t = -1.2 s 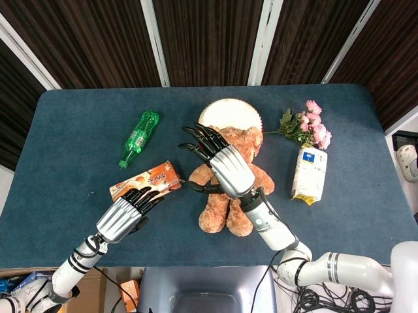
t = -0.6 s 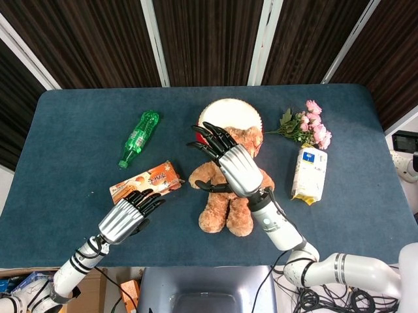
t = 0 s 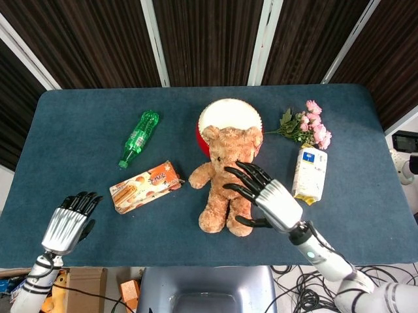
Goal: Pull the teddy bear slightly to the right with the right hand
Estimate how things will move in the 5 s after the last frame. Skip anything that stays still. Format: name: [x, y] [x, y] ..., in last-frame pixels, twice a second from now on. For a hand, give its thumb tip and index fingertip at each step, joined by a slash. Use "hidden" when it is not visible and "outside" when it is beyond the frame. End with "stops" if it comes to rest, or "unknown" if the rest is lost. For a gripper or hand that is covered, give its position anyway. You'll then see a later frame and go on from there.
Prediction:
brown teddy bear: [231, 179] [231, 179] [231, 179] [231, 179] [231, 179] [231, 179] [232, 179] [235, 179] [237, 180] [236, 179] [240, 177]
left robot hand: [94, 220]/[103, 197] [79, 236]/[87, 213] [80, 239]/[87, 216] stops
right robot hand: [235, 218]/[223, 186] [287, 224]/[281, 198] [298, 207]/[297, 186] [283, 195]/[283, 175] [266, 195]/[264, 174] [261, 195]/[258, 175] [263, 193]/[262, 176] [266, 193]/[267, 179] [269, 194]/[269, 180] [268, 192]/[269, 178] [270, 190]/[272, 176]

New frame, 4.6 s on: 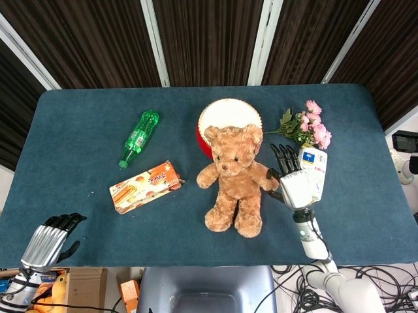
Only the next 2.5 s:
brown teddy bear: [236, 179] [240, 177] [245, 177] stops
right robot hand: [267, 192]/[268, 177] [271, 189]/[273, 176] [273, 194]/[273, 180] [279, 207]/[278, 179] [306, 224]/[311, 185] [338, 239]/[348, 195]

